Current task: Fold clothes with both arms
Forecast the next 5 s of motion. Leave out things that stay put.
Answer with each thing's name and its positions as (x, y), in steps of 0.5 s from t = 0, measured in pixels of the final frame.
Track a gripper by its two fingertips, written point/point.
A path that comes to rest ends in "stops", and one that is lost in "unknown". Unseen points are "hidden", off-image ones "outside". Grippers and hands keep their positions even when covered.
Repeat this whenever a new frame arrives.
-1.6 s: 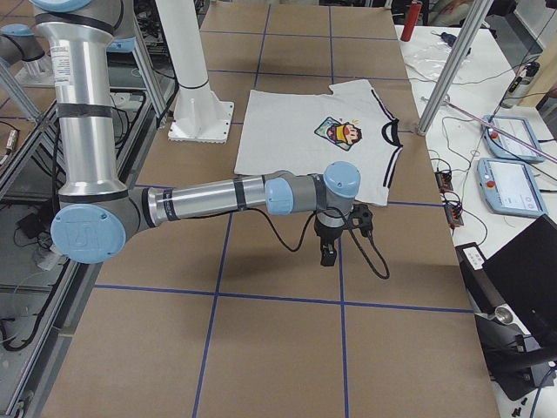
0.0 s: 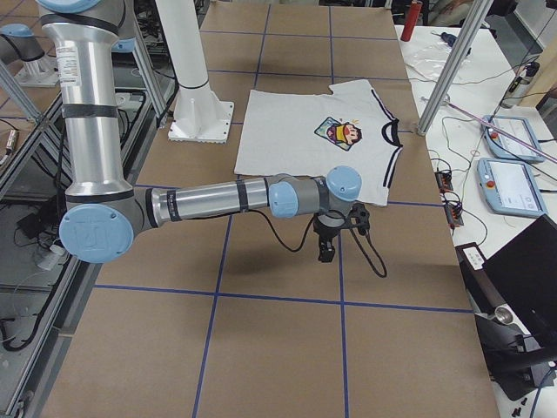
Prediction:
robot's right gripper: (317, 233)/(322, 259) (351, 216)/(356, 239) (374, 193)/(377, 215) (386, 185)/(385, 205) (387, 191)/(386, 209) (387, 197)/(385, 210) (386, 195)/(386, 195) (381, 166)/(381, 166) (381, 156)/(381, 156) (386, 154)/(386, 154) (390, 143)/(388, 150)

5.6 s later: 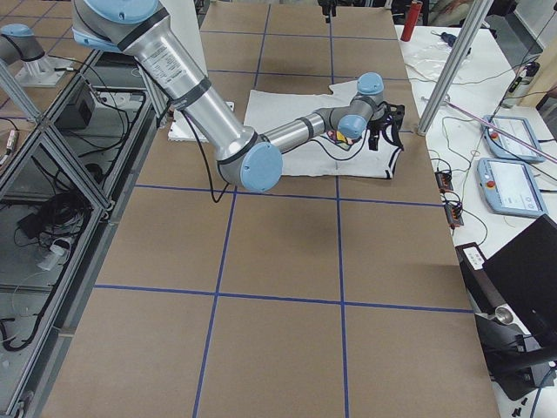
robot's left gripper: (333, 18)/(328, 24) (346, 44)/(344, 50) (360, 61)/(360, 67) (364, 74)/(365, 80) (363, 81)/(363, 84) (363, 80)/(364, 84) (365, 79)/(365, 82) (365, 81)/(365, 81) (369, 80)/(369, 80) (363, 103)/(363, 103) (370, 108)/(370, 108)
robot's right gripper: (379, 131)/(376, 150) (352, 147)/(348, 169) (326, 155)/(321, 179) (322, 160)/(317, 183) (321, 163)/(318, 187) (321, 164)/(318, 188) (322, 165)/(318, 188) (322, 164)/(318, 188) (323, 164)/(320, 188) stops

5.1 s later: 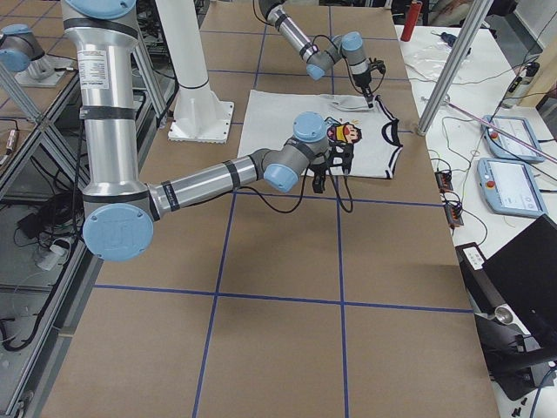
robot's left gripper: (371, 108)/(371, 108) (372, 106)/(373, 108) (356, 95)/(359, 98) (323, 80)/(325, 82) (308, 71)/(310, 72) (307, 69)/(309, 70) (307, 69)/(309, 70) (306, 69)/(309, 69) (306, 69)/(309, 69) (305, 69)/(308, 69) (275, 76)/(279, 77)
robot's right gripper: (326, 165)/(323, 189) (327, 164)/(323, 188) (321, 157)/(314, 179) (294, 147)/(283, 165) (272, 146)/(258, 161) (254, 157)/(239, 169) (243, 162)/(229, 172) (239, 168)/(229, 174) (238, 168)/(230, 174) (235, 170)/(235, 170) (235, 165)/(235, 165)

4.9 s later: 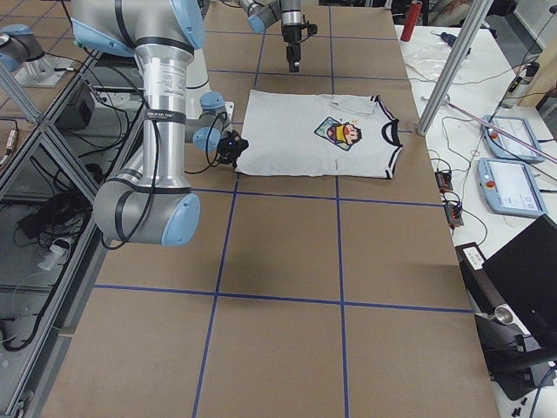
white T-shirt with cartoon print: (320, 134) (320, 134) (320, 134) (320, 134) (320, 134) (320, 134) (318, 133) (313, 131) (308, 128) (314, 129) (322, 130)
robot's left gripper: (279, 76)/(283, 77) (254, 79)/(259, 84) (249, 84)/(254, 91) (249, 86)/(253, 92) (249, 89)/(252, 94) (250, 91)/(252, 93) (251, 91)/(251, 91) (248, 81)/(248, 81) (239, 72)/(239, 73) (248, 65)/(248, 65) (290, 66)/(290, 66)
robot's right gripper: (236, 166)/(236, 166) (236, 164)/(236, 164) (239, 162)/(239, 162) (240, 162)/(240, 162) (240, 163)/(240, 163) (240, 163)/(240, 163) (240, 162)/(240, 162) (235, 157)/(235, 157) (224, 146)/(224, 146) (244, 143)/(244, 143) (284, 149)/(284, 149)

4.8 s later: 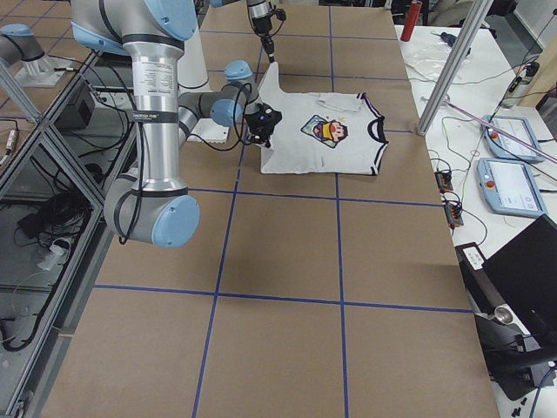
white T-shirt with cartoon print: (319, 130) (327, 129) (335, 129) (338, 130) (341, 131) stops
robot's left gripper: (269, 63)/(270, 63) (317, 73)/(317, 73) (339, 75)/(339, 75) (352, 78)/(352, 78) (356, 83)/(357, 83) (360, 80)/(361, 81) (366, 73)/(368, 74) (361, 74)/(363, 76) (357, 75)/(359, 77) stops
robot's right gripper: (266, 146)/(266, 146) (313, 154)/(313, 154) (349, 159)/(349, 159) (366, 161)/(366, 161) (374, 166)/(374, 166) (378, 161)/(375, 164) (365, 149)/(359, 157) (335, 151)/(327, 161) (319, 156)/(309, 165) (312, 164)/(301, 173) (309, 169)/(298, 177)

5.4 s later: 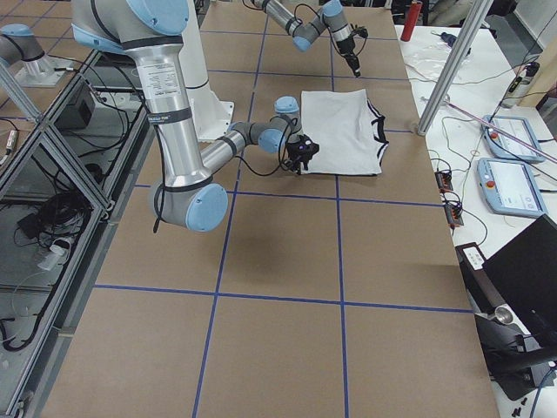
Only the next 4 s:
white T-shirt with cartoon print: (343, 132) (340, 133) (329, 135) (299, 140) (269, 145) (262, 146) stops
robot's left gripper: (357, 75)/(359, 77) (356, 75)/(358, 77) (356, 75)/(358, 77) (347, 72)/(349, 73) (330, 68)/(332, 69) (298, 81)/(302, 82) (277, 92)/(282, 95) (275, 96)/(280, 101) (277, 99)/(281, 104)
robot's right gripper: (307, 170)/(299, 175) (303, 168)/(303, 168) (283, 162)/(283, 162) (226, 142)/(225, 142) (198, 131)/(194, 134) (245, 130)/(229, 140) (305, 132)/(290, 146) (318, 136)/(303, 151) (321, 136)/(306, 151)

